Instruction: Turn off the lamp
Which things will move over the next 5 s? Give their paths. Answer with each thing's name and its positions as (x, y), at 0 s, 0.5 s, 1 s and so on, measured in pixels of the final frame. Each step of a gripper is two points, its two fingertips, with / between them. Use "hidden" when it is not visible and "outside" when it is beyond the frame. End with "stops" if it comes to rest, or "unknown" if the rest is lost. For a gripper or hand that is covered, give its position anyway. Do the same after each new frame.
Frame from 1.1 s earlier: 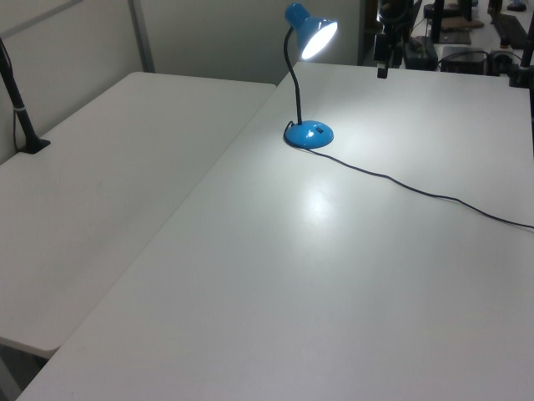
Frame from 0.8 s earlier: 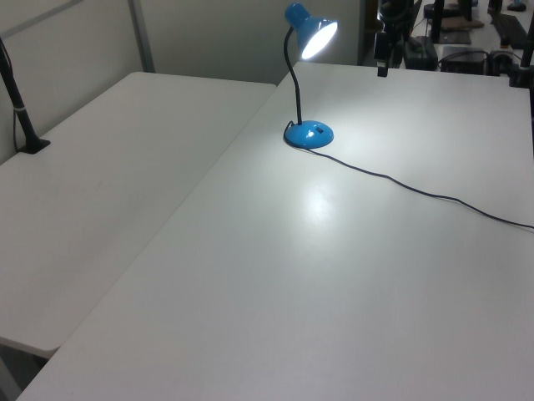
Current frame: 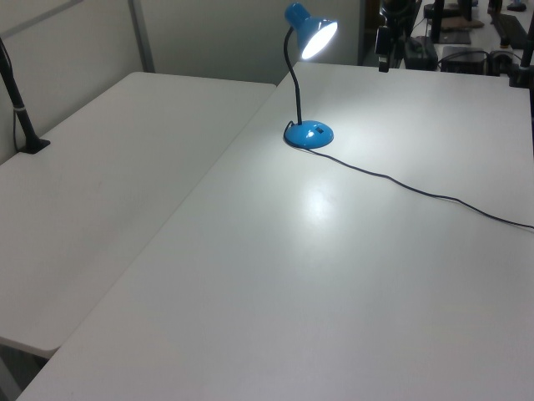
gripper: (397, 60)/(384, 72) (398, 57)/(384, 70) (401, 60)/(388, 73) (396, 70)/(392, 73) (387, 74)/(386, 75) (365, 97)/(364, 97) (349, 113)/(349, 113) (339, 127)/(338, 127) (328, 128)/(328, 128) (320, 130)/(320, 130) (320, 130)/(319, 130)

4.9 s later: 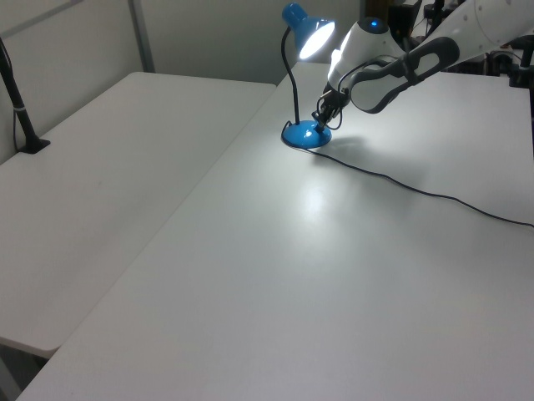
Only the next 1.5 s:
gripper: (319, 130)/(319, 130) (320, 132)/(320, 132) (331, 133)/(331, 133) (358, 108)/(354, 111)

